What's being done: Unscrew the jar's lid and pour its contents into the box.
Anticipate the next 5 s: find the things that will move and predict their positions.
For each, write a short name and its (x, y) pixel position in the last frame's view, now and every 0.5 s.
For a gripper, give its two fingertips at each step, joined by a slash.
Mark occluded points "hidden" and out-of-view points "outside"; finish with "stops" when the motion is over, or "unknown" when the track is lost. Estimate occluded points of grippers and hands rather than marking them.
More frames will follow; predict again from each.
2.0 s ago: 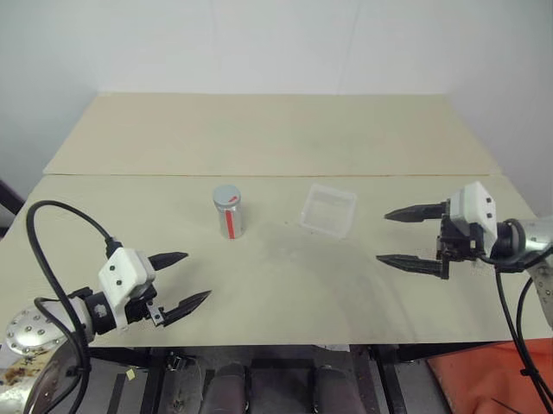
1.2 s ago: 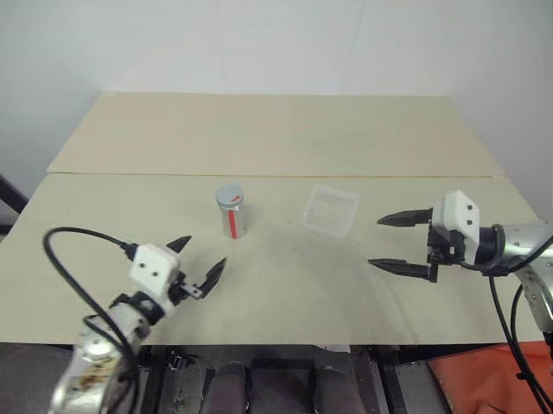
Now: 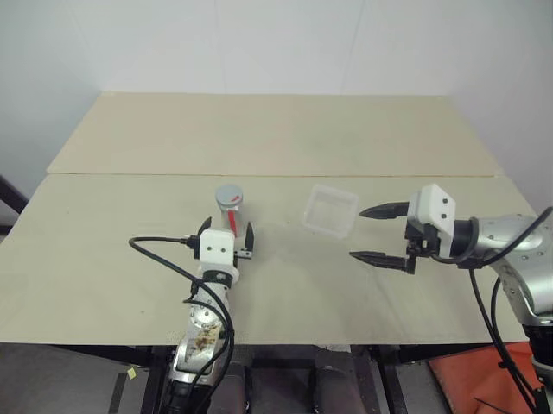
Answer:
silver jar with red stripe: (230, 215) (230, 215) (234, 217) (235, 211) (250, 208) (273, 220) (276, 220) (275, 218) (274, 224) (276, 238) (274, 236)
gray lid with red mark: (228, 195) (228, 195) (233, 199) (232, 194) (248, 191) (276, 201) (278, 201) (276, 198) (276, 204) (276, 218) (276, 217)
left gripper: (211, 216)/(250, 221) (216, 204)/(251, 210) (221, 207)/(248, 208) (223, 202)/(250, 204) (241, 202)/(268, 211) (264, 215)/(288, 231) (267, 215)/(290, 232) (265, 213)/(289, 230) (262, 213)/(287, 235) (265, 226)/(290, 250) (264, 224)/(289, 249)
right gripper: (359, 215)/(349, 254) (359, 207)/(347, 246) (361, 206)/(349, 245) (351, 196)/(336, 234) (316, 176)/(292, 209) (282, 177)/(252, 204) (286, 178)/(255, 203) (278, 185)/(256, 205) (276, 189)/(256, 211) (270, 204)/(258, 234) (269, 203)/(263, 241)

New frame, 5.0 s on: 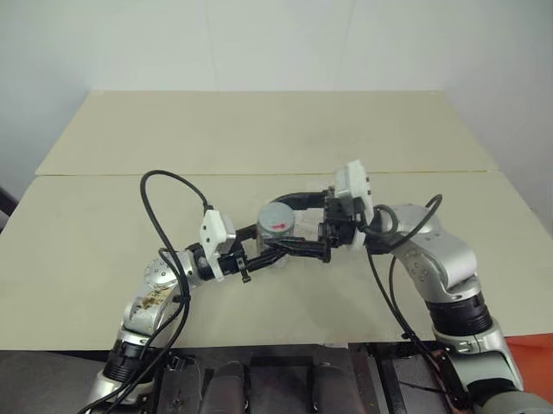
silver jar with red stripe: (274, 236) (270, 230) (267, 221) (266, 219) (269, 224) (273, 231) (273, 233) (273, 231) (272, 229) stops
gray lid with red mark: (276, 217) (271, 211) (269, 203) (268, 201) (271, 206) (275, 212) (275, 214) (274, 212) (274, 211) (273, 210) (269, 210)
left gripper: (264, 224)/(289, 249) (259, 219)/(284, 239) (257, 212)/(279, 232) (256, 210)/(278, 229) (259, 213)/(283, 232) (264, 218)/(291, 237) (264, 221)/(292, 241) (263, 219)/(291, 238) (262, 218)/(289, 236) (261, 218)/(287, 236) (258, 217)/(283, 236)
right gripper: (269, 203)/(263, 241) (276, 186)/(260, 223) (276, 179)/(250, 209) (271, 182)/(249, 203) (269, 187)/(254, 212) (265, 195)/(265, 226) (264, 191)/(274, 228) (269, 175)/(270, 221) (268, 170)/(251, 215) (269, 174)/(248, 214) (277, 182)/(255, 221)

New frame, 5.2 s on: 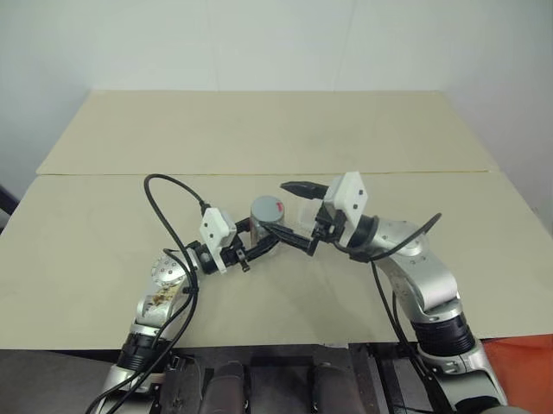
right gripper: (280, 185)/(258, 223) (286, 192)/(267, 231) (287, 193)/(268, 232) (283, 187)/(262, 224) (279, 181)/(256, 216) (287, 187)/(264, 223) (285, 186)/(264, 224) (265, 171)/(241, 205) (276, 177)/(252, 212) (288, 183)/(266, 218) (284, 180)/(262, 215)

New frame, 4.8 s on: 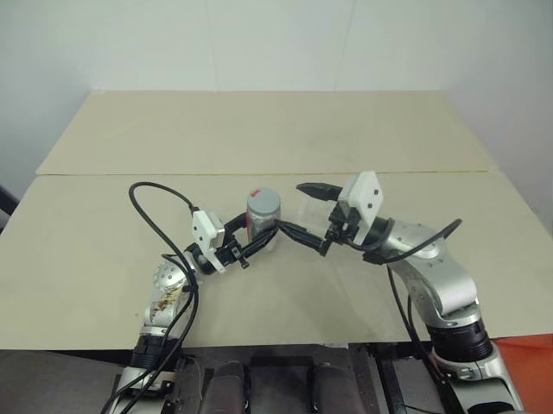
gray lid with red mark: (264, 201) (270, 203) (270, 203) (269, 204) (267, 204) (270, 205) (272, 206) (273, 204) (308, 207) (394, 222) (386, 260)
right gripper: (296, 186)/(274, 221) (267, 170)/(244, 206) (275, 174)/(252, 210) (286, 185)/(264, 219) (283, 195)/(266, 235) (279, 187)/(259, 222) (273, 185)/(255, 215) (269, 188)/(256, 212) (305, 193)/(290, 212) (397, 211)/(374, 222) (393, 251)/(367, 261)

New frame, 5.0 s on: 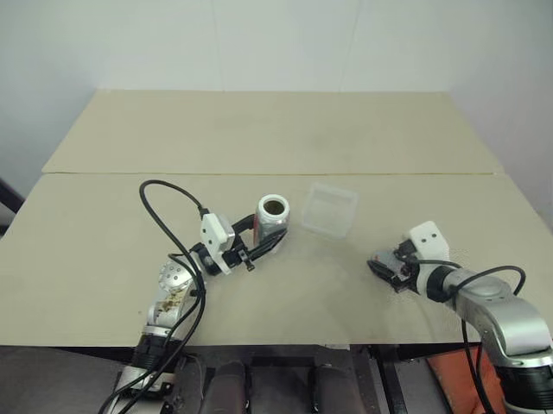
silver jar with red stripe: (271, 224) (287, 185) (306, 165) (316, 164) (312, 163) (311, 165) (321, 173) (319, 175) (292, 172) (275, 185) (273, 197)
left gripper: (260, 213)/(288, 229) (275, 175)/(301, 191) (298, 159)/(319, 158) (314, 156)/(332, 158) (305, 156)/(323, 164) (299, 159)/(318, 172) (316, 165)/(334, 173) (317, 167)/(335, 172) (284, 166)/(308, 168) (261, 181)/(289, 182) (260, 186)/(289, 193)
right gripper: (393, 251)/(367, 261) (409, 204)/(375, 226) (398, 213)/(364, 237) (397, 210)/(363, 234) (399, 209)/(364, 231) (398, 210)/(362, 232) (396, 210)/(361, 233) (395, 212)/(360, 234) (393, 211)/(358, 234) (388, 211)/(354, 234) (385, 214)/(353, 238)

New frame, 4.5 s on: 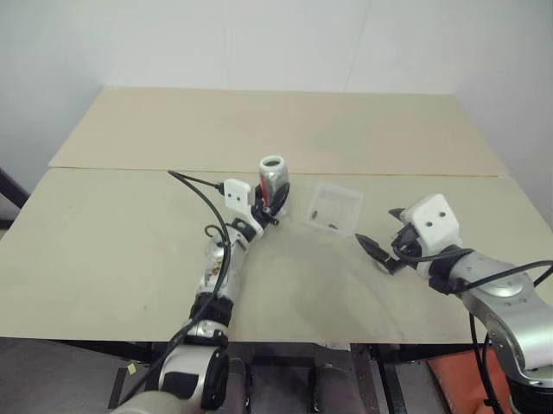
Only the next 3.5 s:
silver jar with red stripe: (275, 185) (273, 197) (271, 208) stops
left gripper: (261, 181)/(289, 182) (260, 186)/(289, 193) (259, 191)/(289, 204) (238, 205)/(268, 224) (214, 222)/(241, 250) (194, 240)/(219, 274) (187, 248)/(213, 282) (188, 239)/(215, 274)
right gripper: (388, 211)/(354, 234) (385, 214)/(353, 238) (381, 216)/(351, 241) (401, 223)/(375, 254) (428, 231)/(408, 269) (453, 237)/(439, 281) (449, 230)/(439, 273) (416, 228)/(405, 268)

